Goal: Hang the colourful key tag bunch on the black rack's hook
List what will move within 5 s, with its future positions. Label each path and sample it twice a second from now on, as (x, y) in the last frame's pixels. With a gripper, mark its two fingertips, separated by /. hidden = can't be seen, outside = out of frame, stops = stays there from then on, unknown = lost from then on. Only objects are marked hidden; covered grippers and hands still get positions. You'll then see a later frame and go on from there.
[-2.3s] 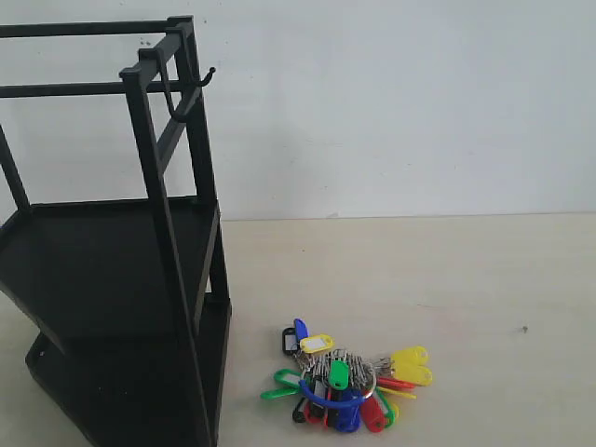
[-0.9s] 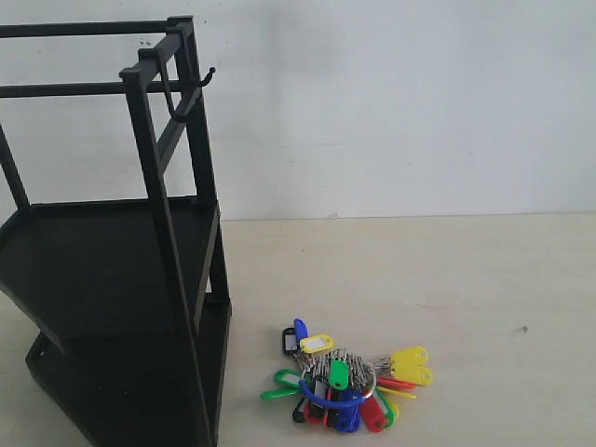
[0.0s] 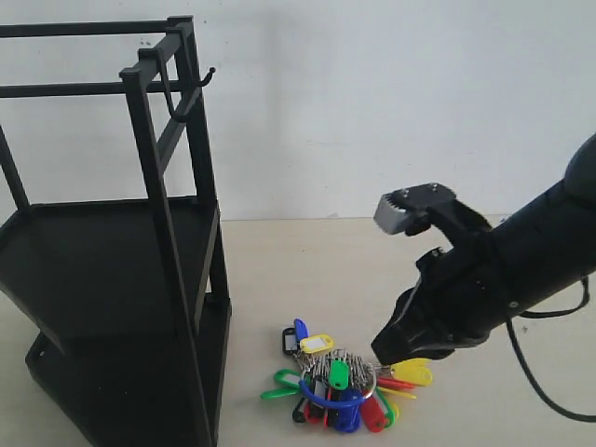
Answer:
colourful key tag bunch: (344, 378) (344, 378) (344, 378) (344, 377) (344, 373) (356, 373) (361, 371) (347, 309) (340, 260) (335, 229) (306, 210)
robot's right gripper: (378, 351)/(381, 349) (311, 406)/(332, 365) (327, 409)/(340, 364) (333, 424)/(344, 379) (336, 422)/(347, 378) (342, 401)/(343, 396) (336, 374)/(338, 369) (329, 283)/(331, 279) (337, 189)/(340, 186) (336, 168)/(340, 166) (340, 123)/(345, 122)

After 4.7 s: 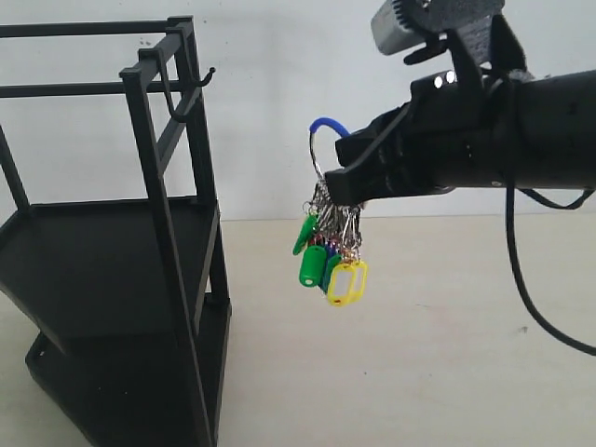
colourful key tag bunch: (332, 220) (288, 204) (261, 200) (245, 203) (230, 207) (218, 196) (216, 196) (213, 197) (210, 202) (197, 227) (202, 231)
robot's right gripper: (340, 148)/(344, 146) (318, 119)/(323, 119) (285, 98)/(290, 98) (282, 96)/(287, 96) (221, 131)/(227, 129) (218, 112)/(224, 110) (211, 113)/(217, 111) (205, 114)/(210, 113) (203, 115)/(212, 112) (185, 122)/(239, 105) (307, 138)/(309, 136)

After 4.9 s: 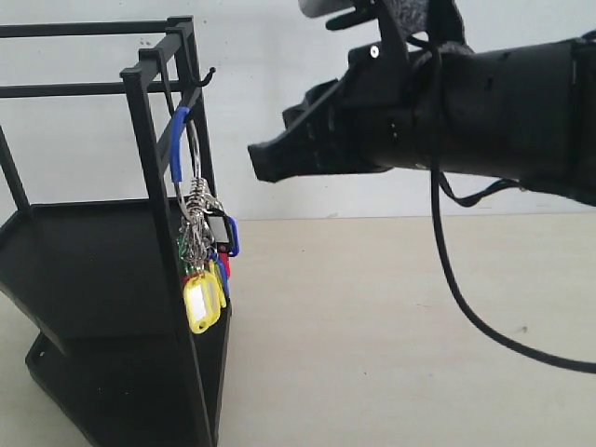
robot's right gripper: (284, 124)/(302, 117) (335, 135)/(336, 135) (339, 126)/(340, 126) (339, 126)/(340, 126) (347, 113)/(348, 113) (384, 48)/(385, 48) (505, 221)/(505, 221) outside outside outside outside

